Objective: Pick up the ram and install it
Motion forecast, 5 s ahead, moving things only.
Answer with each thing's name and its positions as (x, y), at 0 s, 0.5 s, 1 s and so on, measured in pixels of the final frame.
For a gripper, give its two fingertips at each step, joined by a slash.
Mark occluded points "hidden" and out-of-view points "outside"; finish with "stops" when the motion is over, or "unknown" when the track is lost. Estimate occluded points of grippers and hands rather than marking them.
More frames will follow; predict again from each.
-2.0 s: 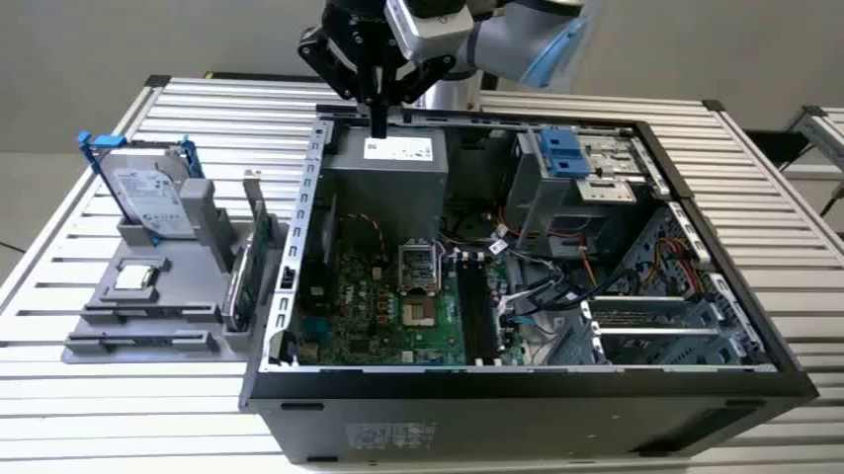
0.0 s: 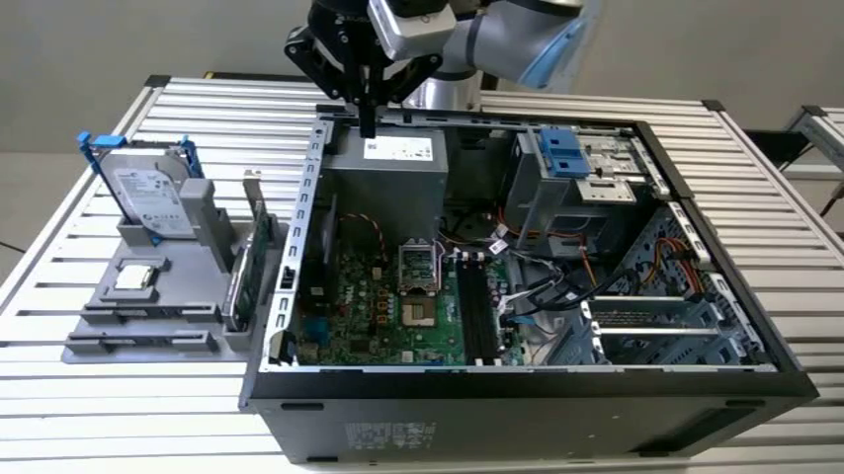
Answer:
gripper: (371, 132)/(371, 132) (364, 132)/(364, 132) (354, 131)/(354, 131) (344, 131)/(344, 131) (334, 131)/(334, 131) (323, 130)/(323, 130) (312, 130)/(312, 130) (301, 130)/(301, 130) (290, 129)/(290, 129) (278, 129)/(278, 129) (268, 129)/(268, 129)

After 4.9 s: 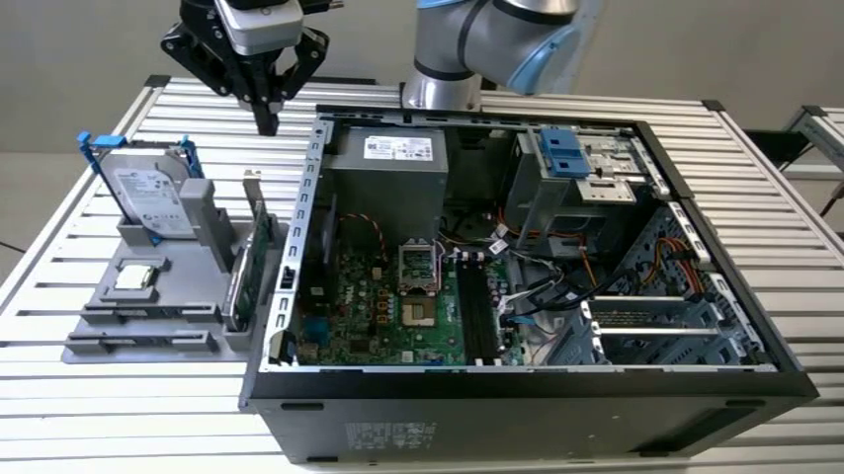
gripper: (270, 129)/(270, 129) (259, 128)/(259, 128) (249, 128)/(249, 128) (240, 128)/(240, 128) (232, 127)/(232, 127) (222, 127)/(222, 127) (208, 127)/(208, 127) (193, 126)/(193, 126) (179, 126)/(179, 126) (165, 125)/(165, 125) (151, 125)/(151, 125)

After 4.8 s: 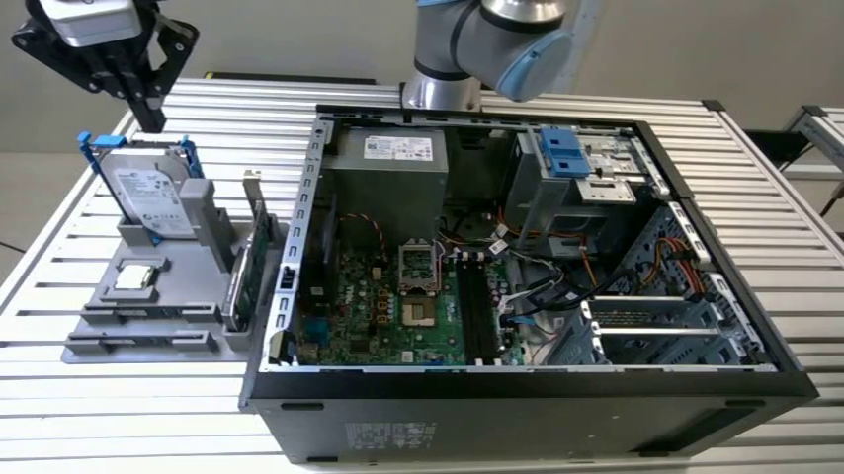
gripper: (156, 125)/(156, 125) (143, 125)/(143, 125) (129, 124)/(129, 124) (121, 124)/(121, 124) (120, 124)/(120, 124) (119, 125)/(119, 125) (116, 130)/(116, 130) (111, 137)/(111, 137) (106, 146)/(106, 146) (98, 158)/(98, 158) (88, 173)/(88, 173)

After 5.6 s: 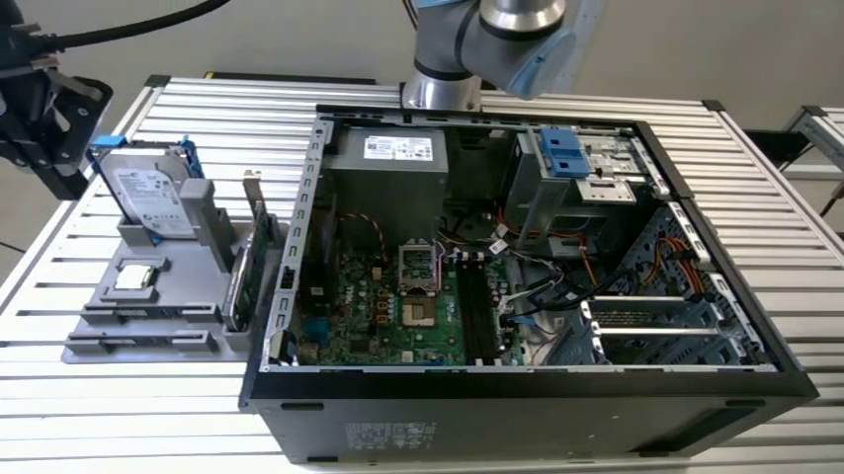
gripper: (77, 191)/(77, 191) (69, 203)/(69, 203) (65, 209)/(65, 209) stops

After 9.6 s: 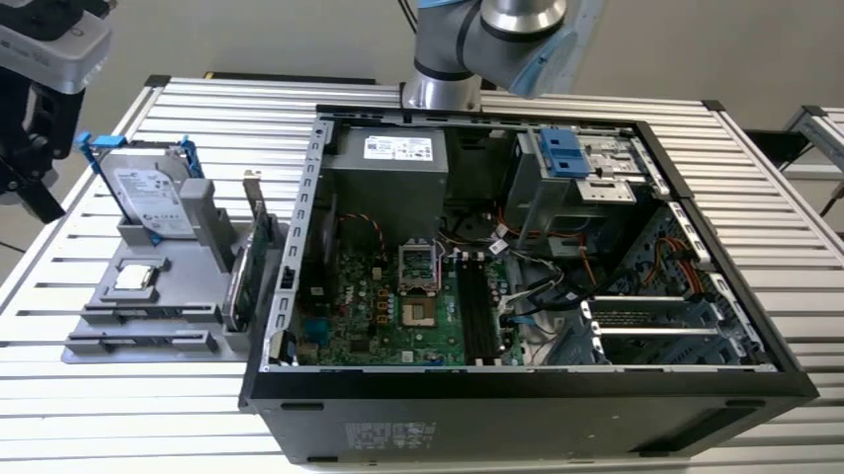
gripper: (51, 212)/(51, 212) (50, 212)/(50, 212) (49, 213)/(49, 213) (48, 214)/(48, 214) (47, 214)/(47, 214) (47, 214)/(47, 214) (47, 214)/(47, 214) (47, 215)/(47, 215) (46, 215)/(46, 215) (57, 164)/(13, 248) (57, 164)/(13, 249)

